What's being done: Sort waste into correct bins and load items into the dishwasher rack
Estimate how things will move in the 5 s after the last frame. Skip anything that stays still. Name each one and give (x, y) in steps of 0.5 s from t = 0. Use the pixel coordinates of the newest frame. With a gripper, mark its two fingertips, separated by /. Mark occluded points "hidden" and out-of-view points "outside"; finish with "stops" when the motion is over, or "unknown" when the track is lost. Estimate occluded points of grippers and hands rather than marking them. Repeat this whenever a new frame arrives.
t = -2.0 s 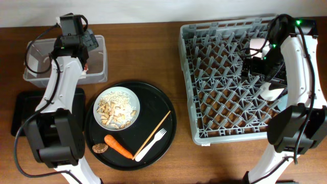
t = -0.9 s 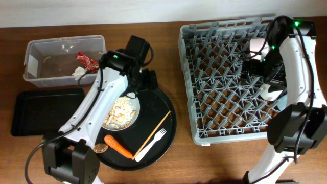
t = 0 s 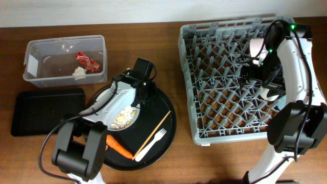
grey plate: (117, 108) (117, 108) (117, 108) (115, 109) (113, 110) (110, 109) (104, 107) (94, 105) (83, 103) (70, 102) (59, 103)
rice and peanut shell scraps: (116, 110) (116, 110) (116, 110) (115, 111) (113, 111) (111, 111) (105, 109) (95, 107) (85, 105) (72, 103) (59, 106)
robot's left gripper: (140, 100)/(155, 94) (139, 100)/(155, 95) (134, 99)/(150, 94) (134, 104)/(143, 102) (135, 104)/(135, 104) (132, 106)/(132, 106) (130, 102)/(130, 102) (129, 96)/(129, 96) (115, 92)/(115, 92) (93, 90)/(93, 90) (81, 89)/(81, 89)

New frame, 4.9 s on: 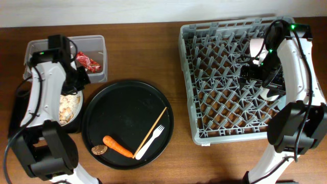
grey plate: (58, 103) (62, 100) (64, 94) (59, 91) (72, 92) (96, 93) (119, 94) (129, 98) (132, 102) (135, 107) (136, 108)
rice and peanut shell scraps: (59, 105) (58, 108) (60, 111) (61, 111) stops
robot's left gripper: (81, 89)/(81, 89) (75, 86)/(75, 86) (69, 79)/(69, 79) (56, 77)/(56, 77) (43, 83)/(43, 83) (59, 76)/(59, 76) (139, 89)/(139, 89) (156, 108)/(156, 108) (141, 106)/(156, 111) (55, 104)/(85, 92) (49, 110)/(76, 95)
robot's right gripper: (241, 89)/(266, 96) (241, 89)/(266, 96) (241, 89)/(266, 96) (241, 89)/(266, 96) (241, 89)/(266, 96) (241, 89)/(266, 96) (241, 89)/(266, 96) (241, 89)/(266, 96) (241, 89)/(266, 96) (215, 76)/(243, 76) (147, 100)/(170, 91)

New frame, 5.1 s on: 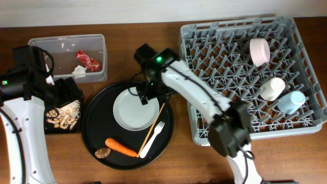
grey plate: (136, 108) (135, 109) (135, 108) (140, 101) (173, 88) (223, 71) (263, 57) hidden (232, 54) (234, 53) (237, 52)
robot's right gripper: (145, 102)/(167, 94) (147, 110)/(162, 105) (153, 110)/(159, 108) (160, 104)/(160, 104) (180, 64)/(180, 64) (249, 59)/(249, 59) (302, 56)/(303, 56) (276, 44)/(276, 44) (254, 49)/(254, 49) (217, 58)/(231, 57) (279, 48)/(280, 49)

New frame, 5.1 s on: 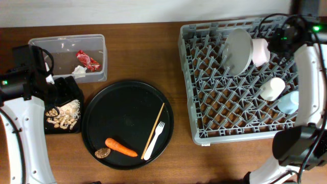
grey plate: (238, 52) (229, 53) (224, 53) stops
white plastic fork: (154, 141) (154, 141) (154, 141) (154, 141) (154, 141) (154, 141) (154, 140) (154, 137) (153, 135) (153, 133) (151, 132)
wooden chopstick: (153, 131) (153, 131) (153, 131) (153, 131) (153, 131) (153, 131) (152, 130) (150, 129) (147, 127) stops
round black tray: (128, 125) (128, 125) (128, 125) (128, 125) (128, 125) (128, 125) (127, 125) (124, 126) (120, 127) stops
brown mushroom piece: (103, 153) (103, 153) (103, 153) (103, 153) (103, 153) (103, 153) (103, 154) (103, 156) (103, 159) stops
rectangular black tray: (46, 112) (46, 112) (46, 112) (46, 112) (46, 112) (46, 112) (46, 112) (43, 112) (41, 112) stops
robot's right gripper: (280, 48)/(281, 48) (243, 52)/(245, 52) (244, 56)/(253, 57) (238, 78)/(263, 84) (160, 117)/(185, 114) (148, 137)/(167, 135) (155, 134)/(167, 133) (155, 134)/(166, 133) (154, 127)/(159, 127) (150, 123)/(155, 123) (148, 122)/(156, 121)

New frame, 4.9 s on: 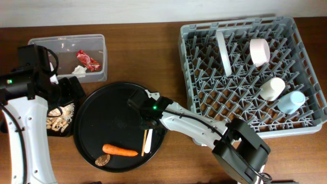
white plastic fork: (151, 132) (151, 132) (151, 133) (158, 125) (205, 96) (202, 101) (201, 109) stops
wooden chopstick: (147, 127) (147, 127) (146, 128) (146, 128) (146, 128) (146, 128) (146, 128) (146, 128) (147, 127) (158, 118) (198, 97)
robot's right gripper: (148, 122)/(155, 121) (150, 127)/(157, 126) (151, 130)/(153, 130) (159, 122)/(159, 122) (204, 92)/(204, 92) (200, 99)/(204, 99) (175, 84)/(196, 81) (135, 124)/(154, 121) (146, 129)/(147, 129) (152, 117)/(152, 117) (205, 89)/(206, 89)

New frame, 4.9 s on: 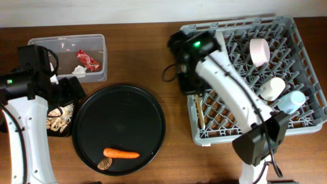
orange carrot: (121, 154) (121, 154) (121, 154) (121, 154) (121, 154) (121, 154) (122, 152) (122, 151) (117, 130) (56, 112) (39, 125)
robot's left gripper: (53, 109)/(80, 94) (53, 109)/(80, 94) (53, 109)/(80, 94) (69, 104)/(96, 92) (113, 141)/(135, 124) (116, 158)/(129, 136) (114, 159)/(122, 142) (116, 153)/(118, 148) (111, 132)/(114, 127) (34, 117)/(35, 110) (26, 131)/(27, 125)
robot's right gripper: (198, 92)/(198, 92) (205, 99)/(205, 98) (198, 101)/(208, 99) (247, 85)/(269, 91) (251, 95)/(270, 104) stops

